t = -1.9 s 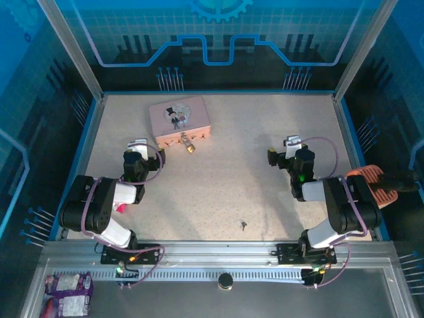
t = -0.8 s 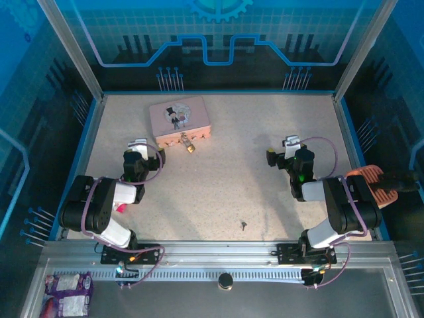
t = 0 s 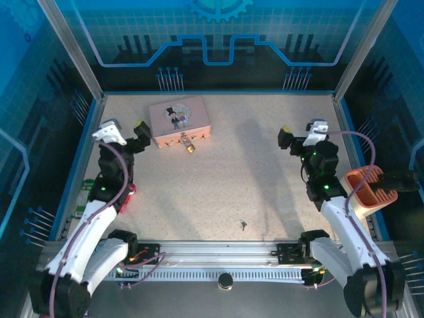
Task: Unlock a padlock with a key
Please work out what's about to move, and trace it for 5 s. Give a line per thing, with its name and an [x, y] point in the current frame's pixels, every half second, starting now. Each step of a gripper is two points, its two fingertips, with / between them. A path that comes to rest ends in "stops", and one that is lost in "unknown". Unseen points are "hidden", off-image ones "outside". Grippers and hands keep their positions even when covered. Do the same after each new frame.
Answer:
small metal key: [244, 226] [244, 226] [244, 226] [244, 226] hidden hidden hidden hidden hidden [229, 182] [226, 176]
robot's left gripper: [111, 133]/[136, 122] [132, 163]/[153, 154] [161, 186]/[183, 183] [172, 197]/[194, 196] [174, 197]/[195, 196] [175, 197]/[196, 196] [175, 196]/[196, 195] [175, 197]/[196, 195] [181, 192]/[201, 191] [204, 176]/[215, 176] [219, 173]/[225, 174]
robot's right gripper: [289, 127]/[314, 131] [276, 155]/[298, 160] [250, 190]/[273, 188] [244, 213]/[261, 211] [245, 219]/[254, 219] [243, 222]/[250, 221] [246, 221]/[250, 221] [244, 220]/[246, 220] [242, 206]/[242, 206] [234, 175]/[234, 175] [230, 168]/[230, 168]

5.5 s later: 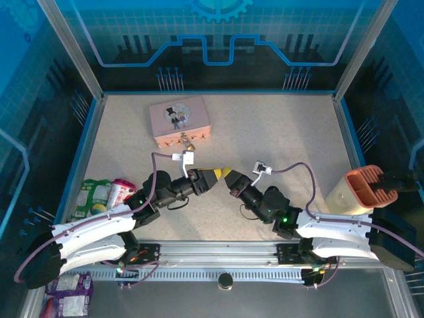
small metal key: [223, 170] [221, 170] [218, 170] [213, 170] [209, 170] [212, 171] [214, 171] [218, 168] [226, 160] [229, 158] [222, 185]
robot's left gripper: [214, 167]/[219, 168] [214, 167]/[217, 167] [217, 166]/[218, 166] [215, 166]/[215, 166] [203, 164]/[203, 164] [207, 168]/[207, 168] [208, 167]/[208, 167] [209, 167]/[209, 167] [208, 168]/[209, 167] [191, 166]/[205, 174] [208, 183]/[214, 198]
robot's right gripper: [228, 168]/[228, 168] [225, 169]/[225, 169] [225, 168]/[225, 168] [224, 169]/[226, 170] [224, 168]/[227, 171] [219, 172]/[222, 175] [222, 171]/[223, 173] [222, 172]/[223, 173] [222, 171]/[222, 171] [235, 157]/[236, 157] [228, 183]/[229, 183]

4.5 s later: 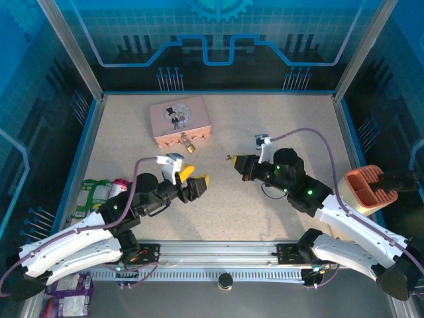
small metal key: [229, 158] [222, 185] [221, 193] [221, 196] [221, 198] [220, 190] [220, 182] [220, 174] [221, 165] stops
robot's left gripper: [191, 166]/[205, 173] [208, 183]/[214, 198] [215, 188]/[217, 197] [218, 189]/[219, 194] [219, 193]/[219, 194] [220, 195]/[220, 196] [221, 191]/[221, 192] [217, 173]/[217, 173] [219, 163]/[219, 163] stops
robot's right gripper: [236, 157]/[236, 157] [228, 183]/[229, 182] [228, 190]/[228, 189] [225, 194]/[225, 193] [224, 194]/[225, 194] [225, 194]/[225, 193] [225, 189]/[225, 189] [224, 175]/[232, 167] [223, 171]/[228, 165] [227, 165]/[229, 162] [225, 163]/[225, 162]

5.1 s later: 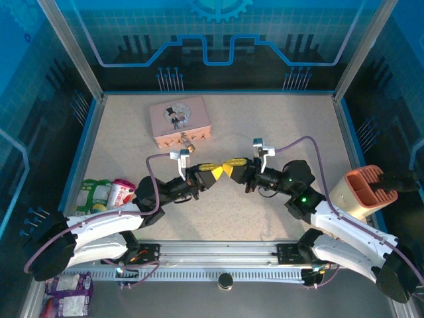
small metal key: [222, 164] [220, 165] [218, 170] [216, 171] [214, 168] [212, 166] [211, 165] [216, 164] [236, 169] [240, 178] [239, 182]
robot's left gripper: [220, 164]/[220, 164] [219, 162]/[219, 163] [207, 158]/[213, 163] [214, 162]/[215, 163] [213, 156]/[213, 157] [208, 153]/[208, 153] [207, 152]/[207, 152] [202, 153]/[208, 153] [178, 147]/[192, 143] [183, 152]/[197, 146] [183, 143]/[194, 137]
robot's right gripper: [225, 162]/[225, 162] [225, 162]/[225, 162] [223, 170]/[223, 170] [219, 173]/[219, 172] [216, 168]/[218, 166] [214, 167]/[216, 165] [213, 165]/[214, 165] [221, 164]/[222, 164] [242, 171]/[243, 171] [247, 180]/[247, 180] [245, 184]/[246, 184]

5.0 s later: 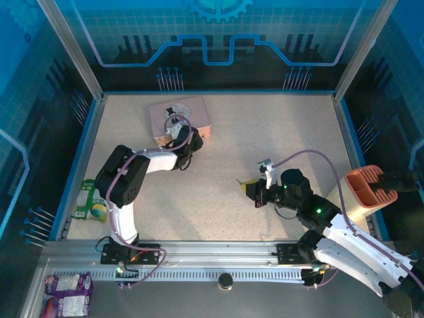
small metal key: [239, 182] [238, 183] [237, 184] [235, 185] [225, 184] [216, 184] [209, 182] stops
pink tin box: [180, 121] [181, 125] [182, 128] [184, 131] [187, 134] [191, 137] [194, 140] stops
brass padlock: hidden hidden hidden [197, 158] [199, 162] [201, 166] [203, 170] [203, 171] stops
robot's left gripper: [183, 143]/[194, 137] [185, 144]/[190, 141] [190, 143]/[192, 142] [196, 157]/[198, 155] [199, 167]/[200, 166] [201, 163]/[202, 162] [204, 164]/[205, 162] [204, 165]/[205, 164] stops
robot's right gripper: [245, 184]/[246, 184] [245, 184]/[246, 184] [245, 184]/[246, 184] [239, 187]/[239, 187] [224, 188]/[225, 188] [211, 187]/[211, 187] [211, 181]/[211, 182] stops

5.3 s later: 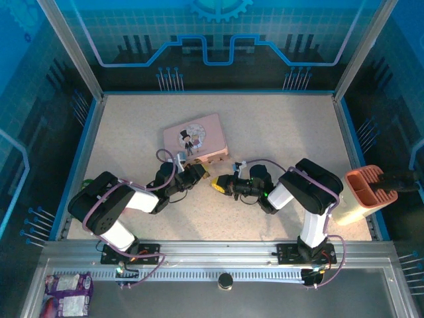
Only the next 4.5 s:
small metal key: [211, 181] [211, 181] [211, 180] [211, 180] [211, 178] [214, 177] [216, 181] [219, 182] [222, 180] [223, 178]
pink tin box: [196, 142] [196, 142] [197, 142] [197, 144] [197, 146] [200, 148] [203, 151] stops
brass padlock: [205, 174] [205, 174] [205, 174] [205, 173] [205, 172] [207, 175] [208, 180] [208, 183] [208, 183] hidden
robot's left gripper: [206, 167]/[206, 166] [206, 168]/[207, 166] [206, 168]/[207, 166] [205, 168]/[206, 167] [203, 167]/[204, 165] [208, 171]/[209, 170] [210, 174]/[211, 173] [205, 178]/[206, 177] [200, 180]/[208, 175] [207, 172]/[214, 172]
robot's right gripper: [214, 181]/[214, 181] [214, 181]/[214, 181] [214, 180]/[214, 181] [214, 180]/[215, 180] [214, 177]/[215, 177] [217, 174]/[217, 174] [220, 178]/[220, 179] [222, 177]/[222, 177] [226, 172]/[226, 173] [225, 169]/[226, 169]

